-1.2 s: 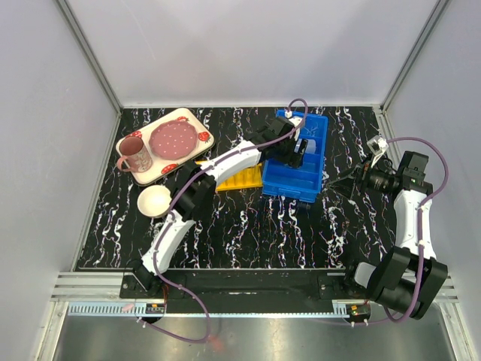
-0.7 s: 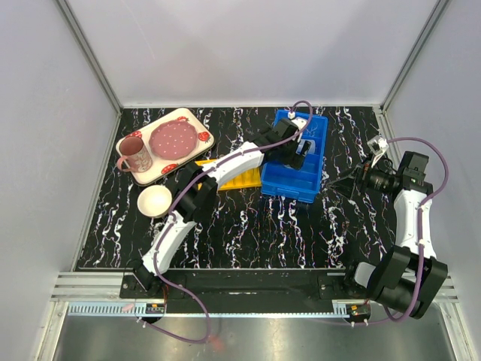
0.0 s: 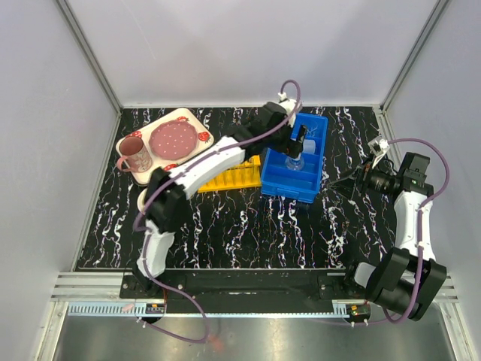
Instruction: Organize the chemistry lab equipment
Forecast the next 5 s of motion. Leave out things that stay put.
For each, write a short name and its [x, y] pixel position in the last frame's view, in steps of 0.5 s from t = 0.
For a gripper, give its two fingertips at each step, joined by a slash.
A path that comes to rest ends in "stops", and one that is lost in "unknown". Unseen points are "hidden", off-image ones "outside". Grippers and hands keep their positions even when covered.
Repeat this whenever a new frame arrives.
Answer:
small white dish: hidden [164, 240] [164, 240] hidden [165, 241] [167, 241] [169, 241] [169, 241] [169, 240] [176, 238] [217, 230]
robot's left gripper: [280, 139]/[301, 149] [213, 160]/[238, 169] [175, 209]/[198, 202] [169, 239]/[187, 226] [169, 241]/[178, 235] [173, 238]/[175, 237] [176, 233]/[177, 233] [171, 240]/[180, 235] [175, 237]/[177, 236] [179, 230]/[179, 230] [222, 229]/[222, 229]

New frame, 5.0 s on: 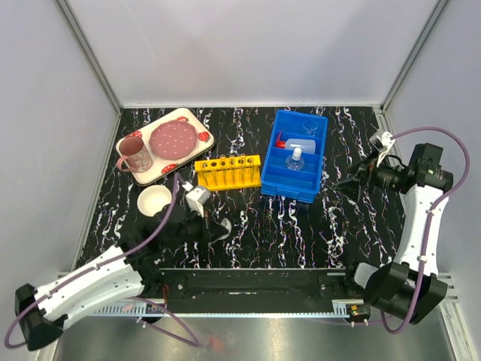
small white dish: [221, 229] [284, 223] [308, 218] [313, 216] [310, 212] [308, 206] [308, 179] [300, 178] [300, 182] stops
robot's left gripper: [228, 231]/[228, 231] [285, 235]/[285, 235] [308, 229]/[308, 229] [312, 226]/[312, 226] [310, 225]/[310, 225] [302, 200]/[305, 230] [238, 170]/[255, 194] [219, 185]/[237, 206] [205, 194]/[224, 214] [195, 193]/[217, 209] [163, 147]/[190, 150]
robot's right gripper: [333, 185]/[345, 170] [332, 187]/[344, 171] [307, 215]/[317, 200] [311, 217]/[319, 207] [313, 213]/[316, 210] [311, 202]/[311, 202] [313, 173]/[313, 173] [305, 175]/[305, 175] [303, 182]/[305, 180] [306, 177]/[319, 167] [361, 135]/[392, 128]

